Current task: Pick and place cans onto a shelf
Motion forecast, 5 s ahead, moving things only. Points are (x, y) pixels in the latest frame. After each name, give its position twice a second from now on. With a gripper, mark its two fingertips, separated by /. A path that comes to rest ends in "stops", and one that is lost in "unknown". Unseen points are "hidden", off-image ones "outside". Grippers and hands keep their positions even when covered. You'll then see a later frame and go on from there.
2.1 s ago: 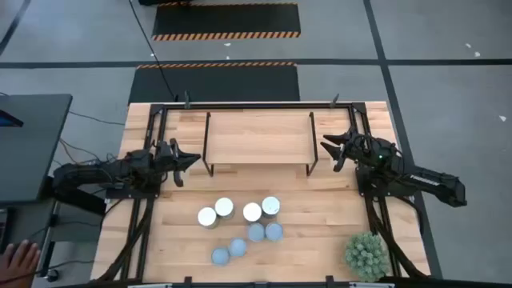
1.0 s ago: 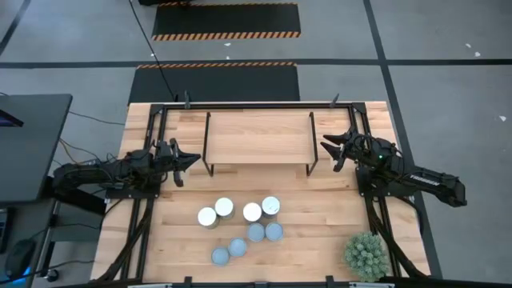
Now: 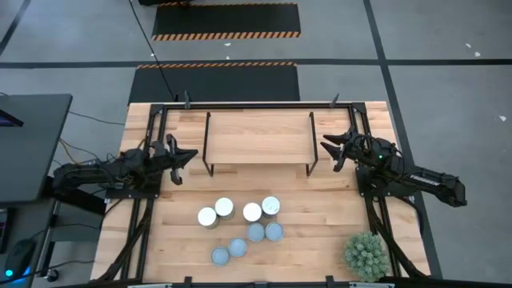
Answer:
robot's left gripper: (198, 151)/(198, 151) (195, 147)/(195, 147) (195, 147)/(195, 147) (193, 145)/(192, 145) (192, 145)/(191, 146) (191, 147)/(189, 150) (195, 159)/(193, 164) (204, 168)/(202, 173) (209, 188)/(208, 192) (211, 214)/(210, 217) (202, 247)/(201, 252)
robot's right gripper: (321, 141)/(323, 135) (321, 139)/(324, 133) (332, 123)/(335, 119) (346, 112)/(345, 112) (345, 114)/(341, 114) (338, 113)/(336, 113) (323, 117)/(322, 116) (317, 123)/(316, 121) (308, 136)/(307, 133) (303, 154)/(301, 151) (292, 160)/(292, 155)

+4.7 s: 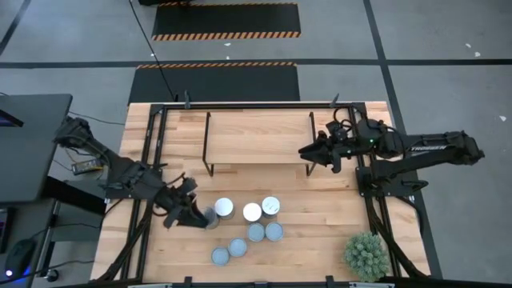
robot's left gripper: (208, 225)/(206, 228) (200, 258)/(200, 264) (200, 274)/(201, 285) (212, 269)/(213, 283) (220, 255)/(224, 271) (217, 245)/(223, 262) (220, 245)/(224, 268) stops
robot's right gripper: (299, 155)/(297, 150) (288, 167)/(288, 162) (280, 185)/(281, 178) (290, 189)/(291, 181) (304, 186)/(305, 178) (302, 178)/(303, 169) (301, 174)/(303, 166) stops

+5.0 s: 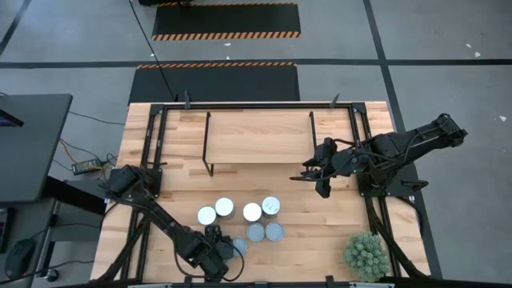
short blue-grey can: (220, 256) (220, 255) hidden hidden hidden hidden hidden hidden hidden hidden (246, 150)
robot's left gripper: (221, 245)/(222, 267) (221, 247)/(223, 264) (215, 247)/(218, 264) (225, 239)/(227, 257) (243, 190)/(245, 207) (246, 154)/(248, 170) (247, 146)/(249, 161) (247, 146)/(249, 162) (247, 146)/(249, 162) (246, 146)/(248, 162) (248, 142)/(251, 158)
robot's right gripper: (301, 173)/(303, 165) (301, 173)/(303, 165) (301, 175)/(303, 167) (309, 165)/(311, 157) (312, 162)/(314, 154) stops

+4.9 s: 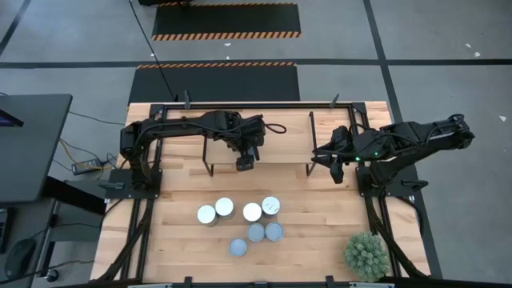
robot's left gripper: (248, 143)/(251, 159) (245, 138)/(251, 158) (248, 136)/(253, 156) (250, 148)/(254, 170) (238, 198)/(243, 222) (234, 235)/(241, 259) (237, 241)/(241, 265) (236, 239)/(242, 262) (237, 239)/(243, 262) (238, 239)/(244, 261) (239, 236)/(246, 258)
robot's right gripper: (311, 159)/(313, 152) (311, 159)/(313, 152) (311, 159)/(313, 152) (312, 159)/(314, 152) (315, 159)/(317, 151) (315, 162)/(316, 154) (307, 178)/(308, 169) (301, 195)/(301, 186) stops

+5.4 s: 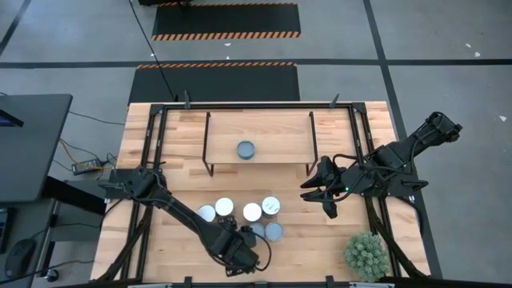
robot's left gripper: (232, 234)/(236, 258) (221, 230)/(222, 254) (225, 224)/(225, 249) (243, 229)/(244, 253) (242, 231)/(242, 255) (240, 232)/(240, 256) (241, 235)/(241, 258) (240, 234)/(240, 257) (240, 236)/(241, 256) (238, 236)/(239, 253) (259, 198)/(262, 215)
robot's right gripper: (300, 196)/(301, 188) (301, 198)/(301, 190) (301, 199)/(301, 190) (301, 198)/(301, 189) (300, 197)/(301, 189) (300, 197)/(301, 189) (300, 197)/(301, 189) (300, 197)/(301, 188) (300, 197)/(301, 188) (301, 198)/(301, 189) (313, 185)/(313, 177)

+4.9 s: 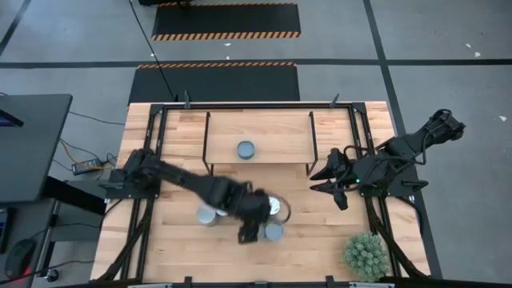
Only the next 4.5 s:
short blue-grey can: hidden (269, 171) (264, 145) (261, 149) stops
robot's left gripper: (255, 209)/(257, 226) (268, 159)/(270, 175) (266, 138)/(269, 153) (265, 143)/(266, 159) (264, 142)/(265, 159) (263, 142)/(265, 158) (264, 141)/(267, 157) stops
robot's right gripper: (310, 188)/(311, 179) (314, 176)/(315, 168) (312, 171)/(314, 163) (311, 170)/(313, 162) (311, 170)/(313, 162) (311, 170)/(313, 162) (307, 170)/(309, 163) stops

